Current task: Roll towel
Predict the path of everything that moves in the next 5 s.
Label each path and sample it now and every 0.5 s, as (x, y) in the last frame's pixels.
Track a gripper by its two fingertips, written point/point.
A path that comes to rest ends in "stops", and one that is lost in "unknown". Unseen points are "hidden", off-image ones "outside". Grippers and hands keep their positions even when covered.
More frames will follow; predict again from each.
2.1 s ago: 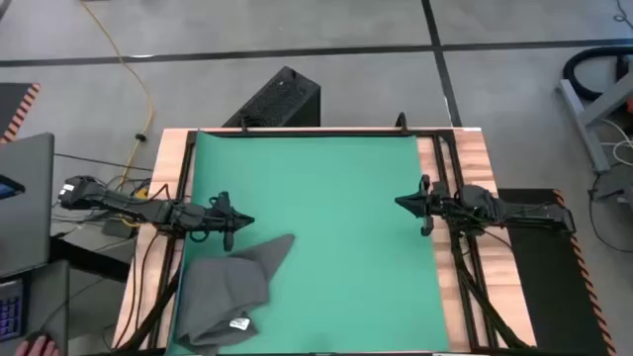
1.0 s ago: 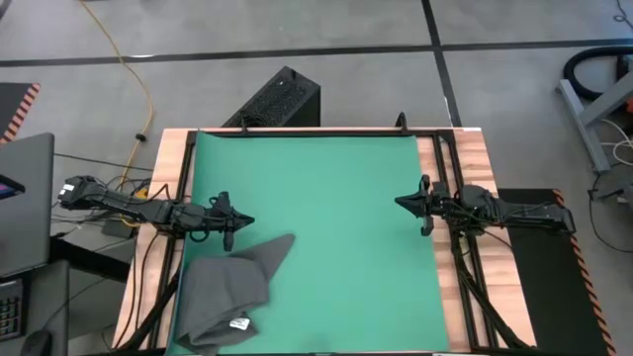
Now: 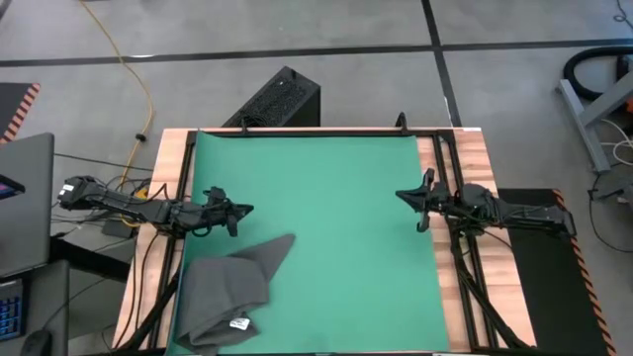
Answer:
grey towel: (226, 293) (226, 293) (226, 293) (226, 293) (226, 292) (227, 291) (228, 291) (258, 266) (284, 230) (296, 195) (299, 189)
robot's left gripper: (254, 207)/(254, 207) (246, 193)/(245, 194) (249, 203)/(249, 210) (222, 297)/(221, 306) (206, 317)/(206, 328) (210, 312)/(211, 323) (211, 300)/(212, 302) (251, 252)/(251, 252) (270, 182)/(270, 182) (292, 147)/(292, 147) (305, 148)/(305, 148)
robot's right gripper: (394, 195)/(395, 193) (395, 194)/(395, 192) (410, 190)/(409, 188) (374, 228)/(372, 218) (341, 242)/(340, 229) (331, 248)/(330, 236) (331, 248)/(330, 236) (327, 240)/(325, 228) (317, 218)/(320, 199) (312, 219)/(318, 201) (296, 203)/(308, 190)

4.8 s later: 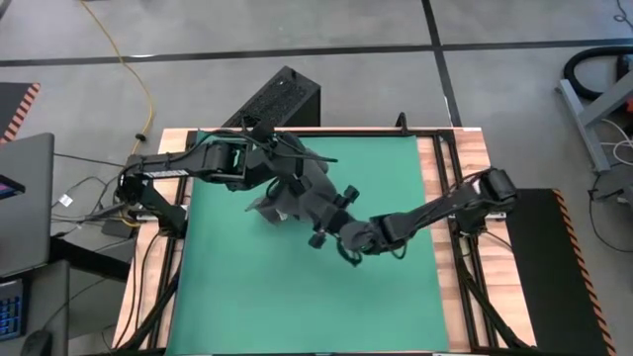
grey towel: (299, 189) (299, 189) (300, 190) (302, 192) (365, 165) (382, 153) (376, 159) (382, 156) (378, 154) stops
robot's left gripper: (303, 147)/(303, 147) (306, 153)/(306, 153) (302, 166)/(302, 166) (282, 153)/(282, 153) (272, 96)/(272, 96) (314, 187)/(314, 189) (340, 195)/(339, 202) (345, 206)/(346, 215) (358, 206)/(360, 214) (363, 188)/(366, 196) (362, 188)/(364, 195)
robot's right gripper: (305, 206)/(315, 192) (298, 191)/(312, 180) (313, 178)/(315, 176) (336, 152)/(336, 152) (390, 92)/(390, 92) (393, 93)/(393, 93) (401, 95)/(401, 95) (403, 90)/(403, 90) (401, 88)/(401, 88) stops

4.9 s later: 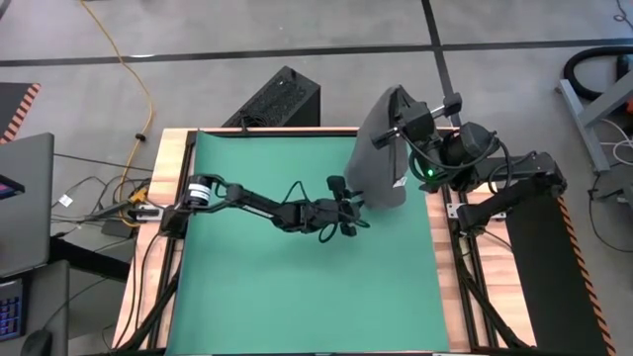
grey towel: (378, 153) (376, 151) (368, 153) (364, 158) (354, 159) (333, 153) (320, 164) (355, 187) (364, 188) stops
robot's left gripper: (363, 190)/(365, 197) (360, 183)/(361, 190) (351, 170)/(355, 177) (344, 163)/(348, 170) (298, 123)/(303, 130) (239, 102)/(248, 109) (233, 113)/(241, 120) (269, 157)/(276, 166) (321, 184)/(326, 193) (342, 198)/(345, 206) (352, 195)/(354, 203)
robot's right gripper: (399, 87)/(399, 87) (395, 87)/(395, 87) (395, 89)/(395, 89) (401, 85)/(401, 85) (399, 94)/(399, 94) (393, 108)/(393, 108) (391, 113)/(391, 113) stops

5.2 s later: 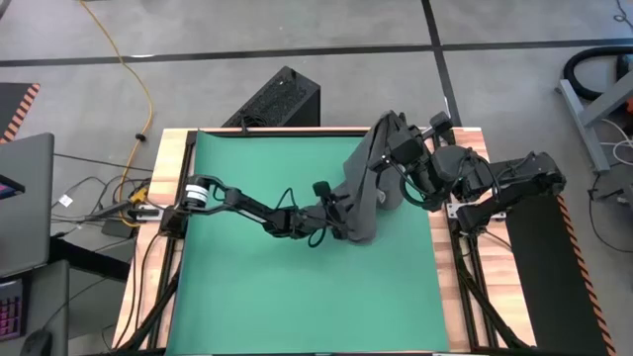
grey towel: (364, 186) (364, 185) (364, 177) (362, 175) (360, 175) (349, 174) (318, 176) (322, 201) (321, 220) (311, 221) (309, 217)
robot's left gripper: (351, 193)/(353, 201) (352, 194)/(355, 202) (349, 186)/(353, 194) (349, 173)/(351, 177) (340, 173)/(340, 173) (304, 142)/(304, 142) (249, 133)/(249, 133) (235, 167)/(235, 167) (240, 150)/(240, 150) (246, 160)/(246, 160) (250, 163)/(250, 163)
robot's right gripper: (391, 113)/(391, 113) (390, 112)/(390, 112) (386, 109)/(386, 109) (386, 109)/(386, 109) (388, 106)/(388, 106) (389, 105)/(389, 105) (389, 123)/(389, 123) (403, 170)/(403, 170) (388, 153)/(388, 153) (359, 160)/(359, 160) (355, 154)/(364, 144)

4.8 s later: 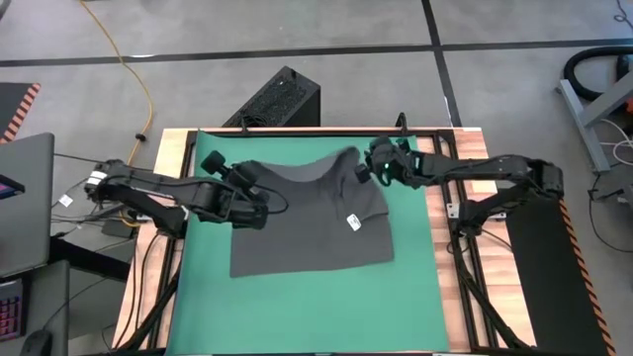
grey towel: (310, 218) (308, 216) (308, 216) (308, 216) (305, 218) (300, 224) (297, 229) stops
robot's left gripper: (252, 162)/(252, 162) (247, 163)/(247, 163) (248, 164)/(248, 164) (248, 164)/(248, 164) (254, 170)/(254, 170) (287, 172)/(287, 172) (298, 167)/(298, 167) (303, 160)/(303, 160) (307, 160)/(307, 160) (314, 167)/(317, 171) (315, 165)/(319, 170)
robot's right gripper: (363, 152)/(369, 149) (365, 205)/(365, 189) (363, 225)/(359, 211) (359, 215)/(359, 211) (340, 205)/(340, 205) (310, 177)/(310, 176) (305, 174)/(305, 174) stops

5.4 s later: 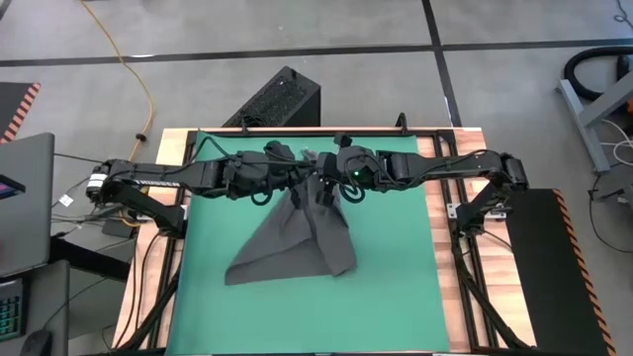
robot's left gripper: (317, 164)/(317, 164) (283, 181)/(283, 181) (271, 218)/(271, 218) (262, 229)/(262, 229) (270, 241)/(270, 241) (271, 239)/(275, 239) (272, 234)/(276, 234) (273, 239)/(277, 239) (273, 235)/(280, 234) (274, 238)/(281, 236) (279, 246)/(286, 244)
robot's right gripper: (306, 169)/(306, 168) (319, 188)/(319, 187) (302, 219)/(302, 219) (295, 240)/(294, 240) (293, 241)/(292, 241) (287, 241)/(287, 240) (292, 242)/(291, 239) (288, 245)/(287, 242) (291, 249)/(289, 244) (292, 253)/(289, 239) (291, 250)/(288, 236)

